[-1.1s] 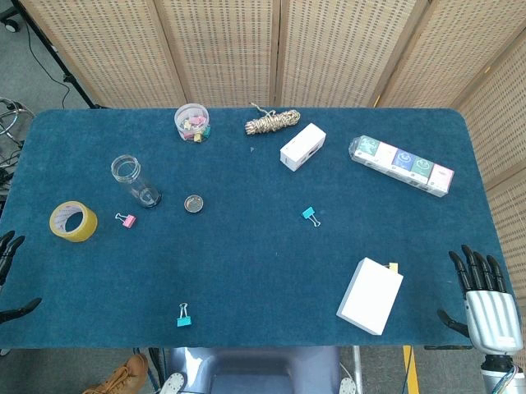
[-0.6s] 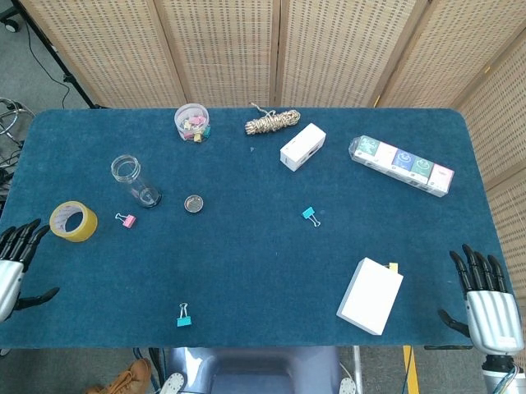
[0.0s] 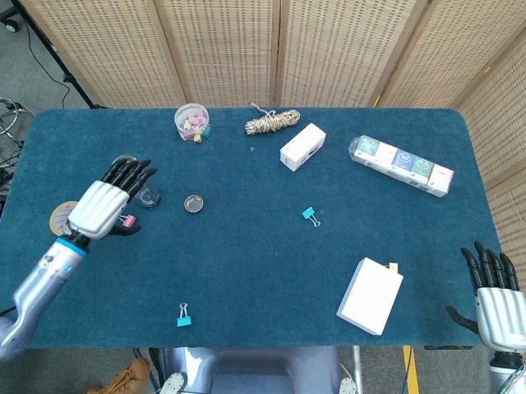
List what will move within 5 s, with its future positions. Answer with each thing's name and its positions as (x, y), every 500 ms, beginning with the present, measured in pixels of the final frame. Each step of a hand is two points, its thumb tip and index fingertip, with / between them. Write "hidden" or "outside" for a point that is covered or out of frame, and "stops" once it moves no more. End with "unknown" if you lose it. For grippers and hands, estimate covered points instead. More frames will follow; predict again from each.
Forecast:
small round metal strainer: (194, 204) (194, 204) (194, 204) (194, 204) (194, 204) (195, 202) (199, 198) (209, 194) (164, 173) (125, 159) (118, 161)
left robot hand: (140, 227)/(157, 169) (170, 210)/(184, 175) (186, 209)/(195, 188) (190, 207)/(196, 193) (191, 205)/(194, 196) (192, 204)/(195, 197) (197, 199)/(200, 192) (205, 192)/(208, 187) (160, 172)/(163, 166) (121, 156)/(123, 151) (113, 159)/(116, 154)

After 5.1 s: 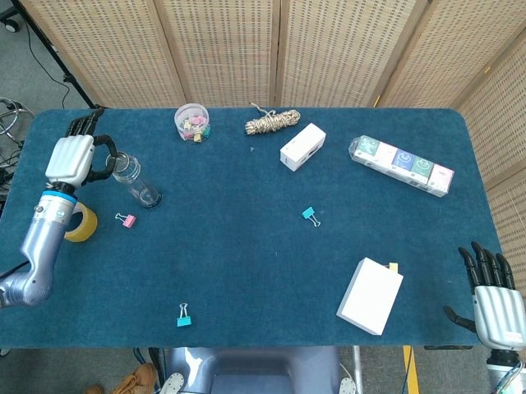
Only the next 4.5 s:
small round metal strainer: (118, 162) (120, 163) (123, 164) (124, 166) stops
left robot hand: (113, 160)/(116, 155) (116, 161)/(118, 156) (120, 162)/(122, 157) (122, 164)/(124, 160) (122, 166)/(125, 161) (121, 165)/(129, 146) (120, 164)/(126, 133) (121, 167)/(122, 121) (116, 167)/(113, 117) (87, 191)/(75, 132)

